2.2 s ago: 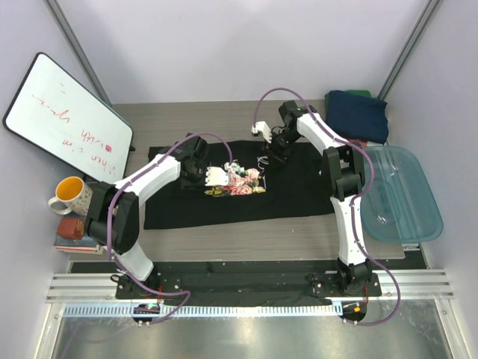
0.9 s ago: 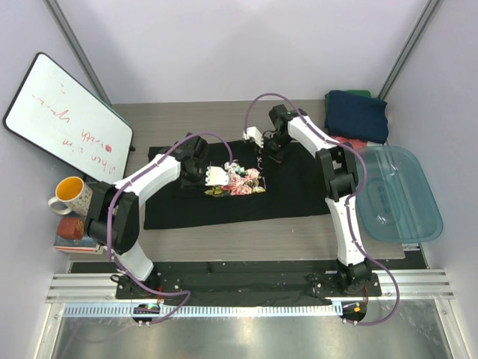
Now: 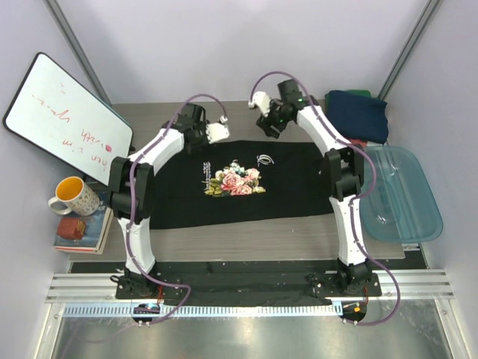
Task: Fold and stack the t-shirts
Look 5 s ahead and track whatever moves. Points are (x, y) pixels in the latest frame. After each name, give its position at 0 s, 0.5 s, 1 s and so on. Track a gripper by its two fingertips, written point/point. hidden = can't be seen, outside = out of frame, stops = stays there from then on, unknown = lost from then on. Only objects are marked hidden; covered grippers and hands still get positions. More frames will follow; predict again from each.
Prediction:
robot's left gripper: (193, 137)/(196, 147) (175, 140)/(177, 151) (175, 152)/(176, 163) (174, 148)/(174, 159) (165, 138)/(170, 147) (163, 144)/(168, 149) (166, 146)/(166, 146) (167, 144)/(167, 144) (172, 143)/(172, 143) (176, 165)/(176, 165) (173, 168)/(172, 175)
robot's right gripper: (268, 134)/(273, 120) (305, 136)/(314, 122) (309, 144)/(319, 132) (315, 142)/(326, 132) (314, 144)/(324, 135) (314, 144)/(323, 136) (314, 147)/(322, 140) (315, 163)/(321, 156) (318, 157)/(325, 150) (318, 154)/(326, 147) (319, 154)/(327, 145)

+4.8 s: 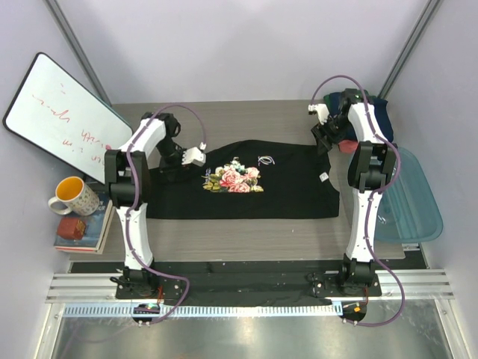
robot's left gripper: (173, 178)/(173, 181) (174, 156)/(174, 163) (174, 177)/(174, 183) (172, 192)/(172, 192) (171, 182)/(171, 182) (168, 161)/(168, 162) (158, 181)/(159, 183) (159, 178)/(160, 181) (162, 181)/(162, 181) (162, 169)/(162, 169) (160, 158)/(160, 158)
robot's right gripper: (319, 154)/(327, 145) (319, 153)/(327, 145) (319, 153)/(327, 144) (319, 153)/(327, 144) (319, 153)/(326, 144) (318, 152)/(325, 144) (318, 152)/(325, 144) (317, 152)/(325, 144) (317, 152)/(324, 144) (317, 152)/(324, 144) (316, 144)/(326, 136)

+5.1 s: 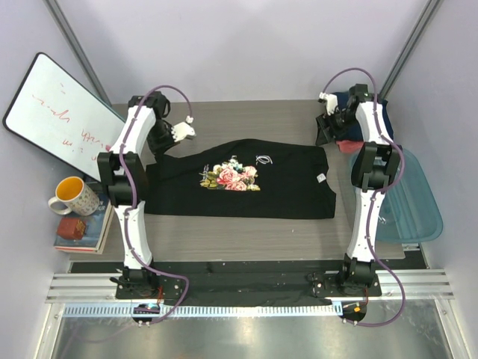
robot's left gripper: (160, 157)/(160, 157) (149, 127)/(149, 127) (161, 119)/(161, 119) (163, 119)/(163, 119) (164, 125)/(164, 125) (163, 126)/(163, 126) (154, 124)/(154, 124) stops
robot's right gripper: (316, 144)/(326, 138) (309, 149)/(317, 145) (307, 148)/(313, 145) (309, 148)/(309, 147) (310, 140)/(310, 140) (308, 154)/(308, 154) (300, 180)/(300, 180) (296, 171)/(297, 163) (297, 157)/(301, 152) (289, 152)/(293, 146) (288, 156)/(290, 153)

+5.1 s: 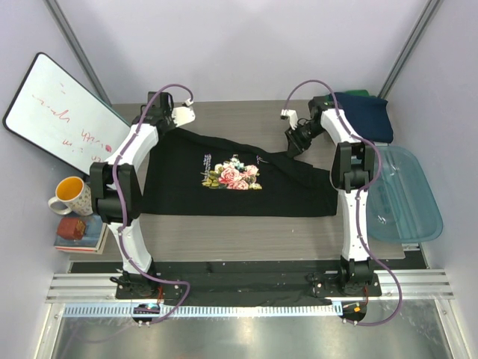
black t-shirt with floral print: (235, 178) (235, 177) (241, 165) (243, 159) (245, 153) (245, 151) (246, 156) (248, 163) (248, 165) (247, 168) (247, 170)
robot's left gripper: (152, 123)/(152, 123) (151, 124)/(151, 124) (152, 125)/(152, 125) (153, 125)/(153, 125) (153, 125)/(153, 125) (152, 117)/(152, 117) (153, 129)/(153, 129) (155, 145)/(155, 145) (158, 164)/(158, 164) (153, 168)/(153, 168) (154, 175)/(154, 175)
robot's right gripper: (287, 158)/(289, 155) (288, 153)/(288, 153) (292, 121)/(292, 121) (291, 91)/(291, 91) (294, 71)/(294, 71) (298, 61)/(298, 61) (293, 84)/(293, 84) (307, 95)/(307, 95) (308, 145)/(308, 145) (317, 142)/(317, 142) (317, 153)/(317, 153)

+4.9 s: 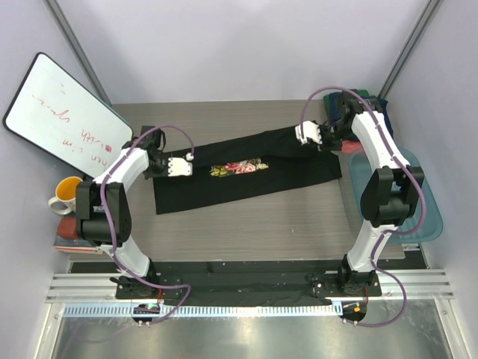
robot's left gripper: (154, 174)/(154, 174) (154, 178)/(154, 178) (152, 179)/(152, 179) (151, 181)/(151, 183) (151, 167)/(151, 173) (168, 160)/(168, 162) (171, 162)/(172, 163) (175, 165)/(175, 166) stops
robot's right gripper: (318, 150)/(318, 150) (319, 160)/(319, 160) (323, 165)/(323, 165) (324, 171)/(323, 167) (321, 169)/(318, 162) (287, 165)/(286, 159) (289, 165)/(288, 160) (292, 160)/(291, 155) (291, 157)/(291, 157) (290, 164)/(289, 157) (291, 160)/(291, 154)

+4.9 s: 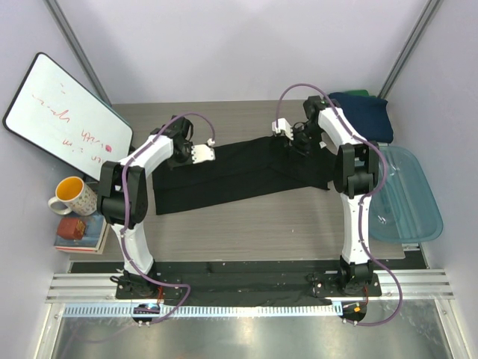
robot's left gripper: (177, 165)/(177, 165) (177, 164)/(177, 165) (178, 164)/(178, 165) (179, 161)/(179, 161) (179, 159)/(180, 160) (180, 157)/(180, 157) (172, 158)/(172, 158) (168, 159)/(168, 159) (167, 158)/(167, 158) (163, 159)/(163, 159) (161, 158)/(161, 158)
robot's right gripper: (291, 160)/(290, 154) (293, 159)/(293, 159) (294, 160)/(294, 160) (289, 164)/(289, 164) (287, 184)/(283, 175) (289, 149)/(289, 149) (294, 134)/(294, 134) (301, 124)/(301, 124) (305, 128)/(305, 128) (319, 125)/(319, 125) (320, 126)/(323, 122)

